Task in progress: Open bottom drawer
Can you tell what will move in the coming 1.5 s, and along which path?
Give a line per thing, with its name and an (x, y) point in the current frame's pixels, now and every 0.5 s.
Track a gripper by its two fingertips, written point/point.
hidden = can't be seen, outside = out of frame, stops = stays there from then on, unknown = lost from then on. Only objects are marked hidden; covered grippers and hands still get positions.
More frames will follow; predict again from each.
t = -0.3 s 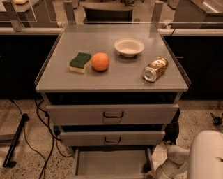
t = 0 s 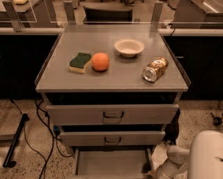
robot gripper: (147, 173)/(151, 178) (152, 169)/(156, 176) (161, 164)/(166, 170) (173, 158)/(178, 162)

